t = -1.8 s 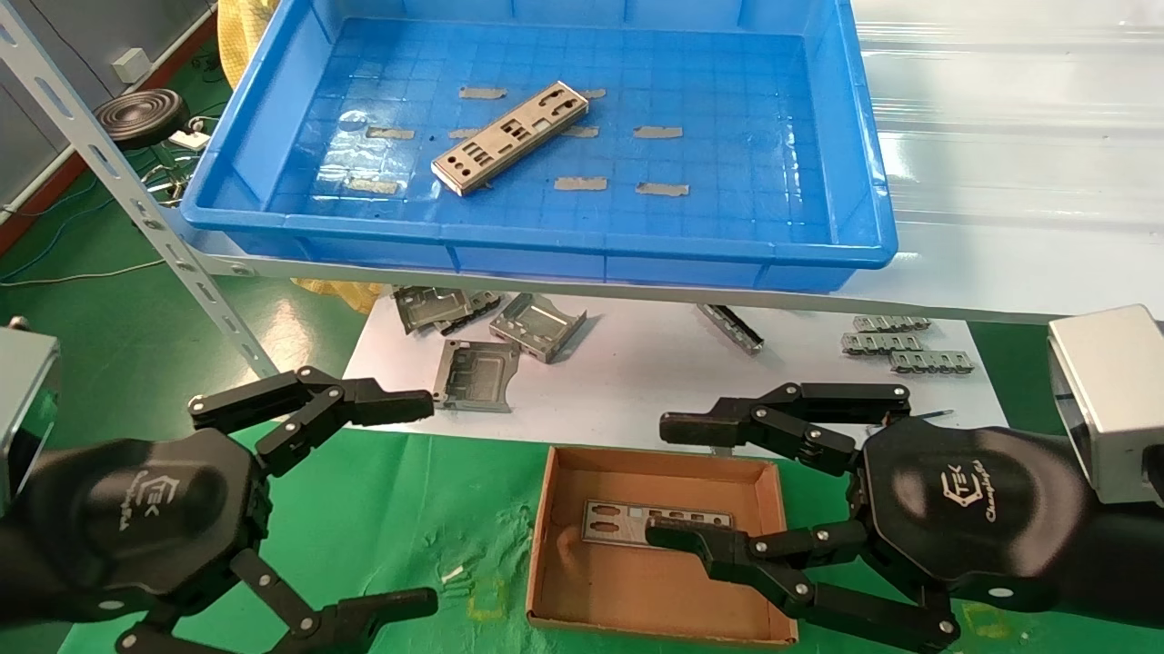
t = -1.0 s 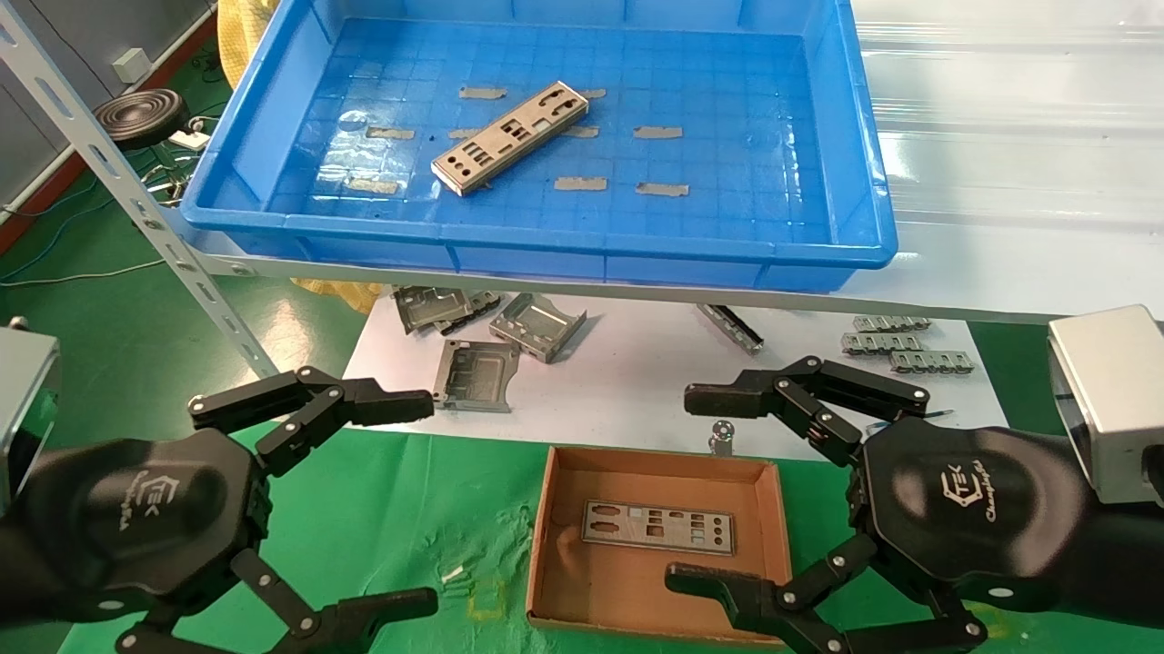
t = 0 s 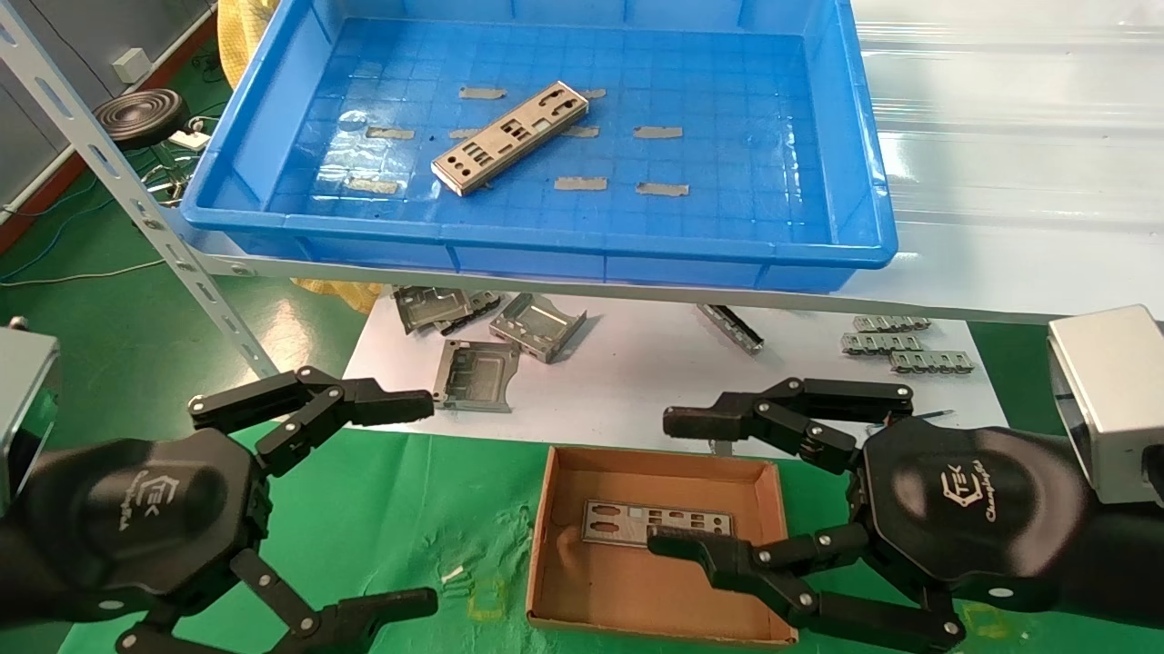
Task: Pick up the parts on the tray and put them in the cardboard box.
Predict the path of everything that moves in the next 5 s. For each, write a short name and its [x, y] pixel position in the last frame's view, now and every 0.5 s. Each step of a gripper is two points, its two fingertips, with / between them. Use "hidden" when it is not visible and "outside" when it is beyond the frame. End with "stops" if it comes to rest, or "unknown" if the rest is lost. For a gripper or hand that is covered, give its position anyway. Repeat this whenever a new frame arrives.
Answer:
robot's left gripper: [421, 583]/[421, 425] [421, 583]/[421, 425] [421, 583]/[421, 425] [422, 581]/[421, 424] [496, 382]/[477, 258] [587, 126]/[544, 49] [588, 108]/[540, 44] [576, 133]/[529, 73] [579, 131]/[531, 79] [574, 127]/[537, 88] [564, 103]/[543, 81]
robot's right gripper: [663, 556]/[670, 425] [651, 513]/[655, 457] [650, 490]/[651, 478] [650, 489]/[650, 479] [650, 489]/[650, 479] [650, 489]/[650, 479] [650, 489]/[651, 479] [650, 504]/[653, 465] [660, 548]/[666, 430] [678, 583]/[683, 408] [684, 594]/[689, 402]

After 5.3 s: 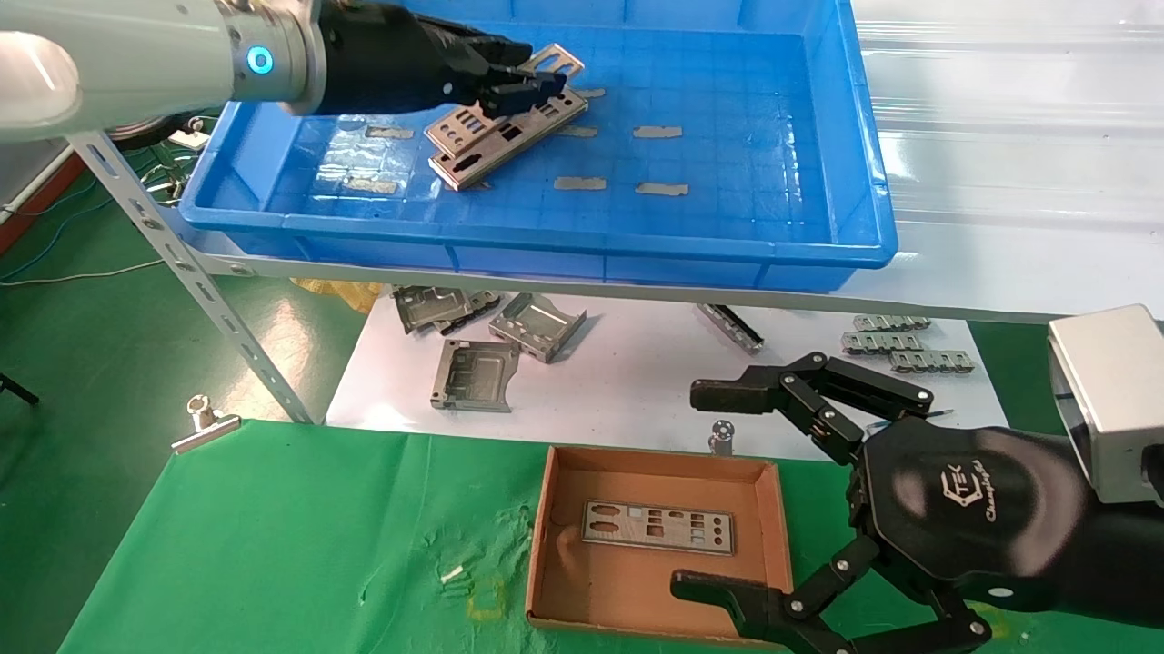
perforated metal plate: [504, 100] [509, 62] [587, 174] [636, 416] [655, 520] [650, 527] stops
robot's left gripper: [560, 82]/[540, 61] [576, 47]/[556, 24] [649, 162]/[640, 127] [672, 440]/[677, 401] [689, 543]/[695, 510] [697, 541]/[701, 507] [710, 552]/[713, 499] [728, 576]/[724, 484] [717, 572]/[707, 467] [667, 541]/[651, 433] [585, 522]/[569, 406]

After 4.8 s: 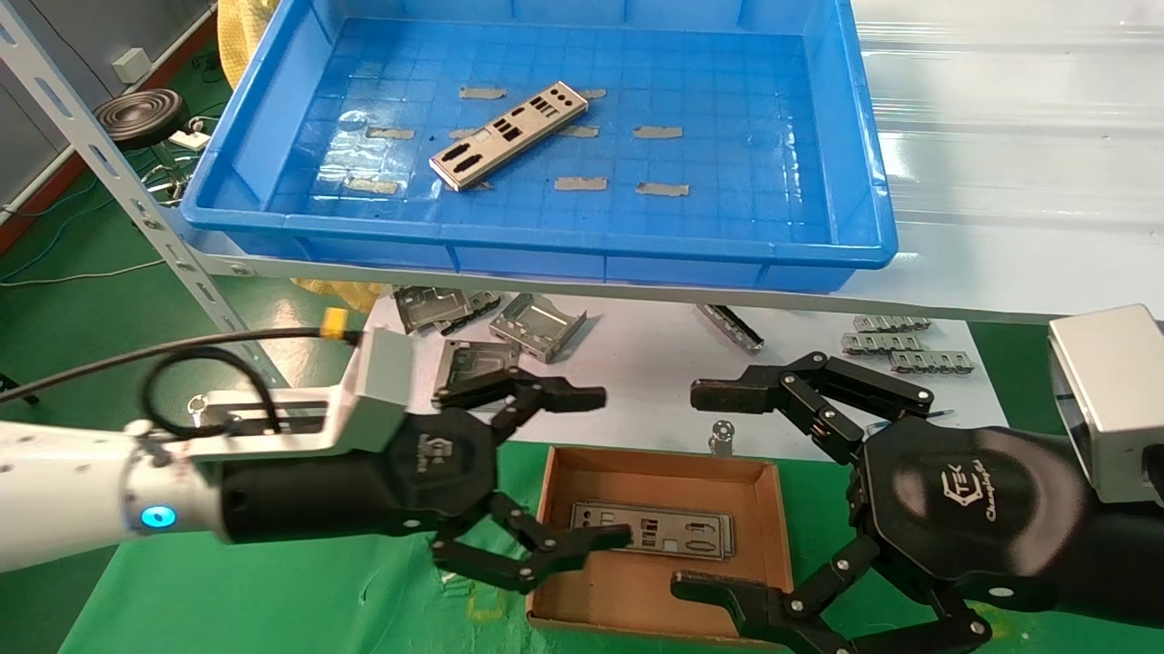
robot's left gripper: [621, 527]/[604, 415] [527, 527]/[514, 401] [432, 574]/[430, 421] [413, 592]/[414, 430] [419, 586]/[419, 427] stops

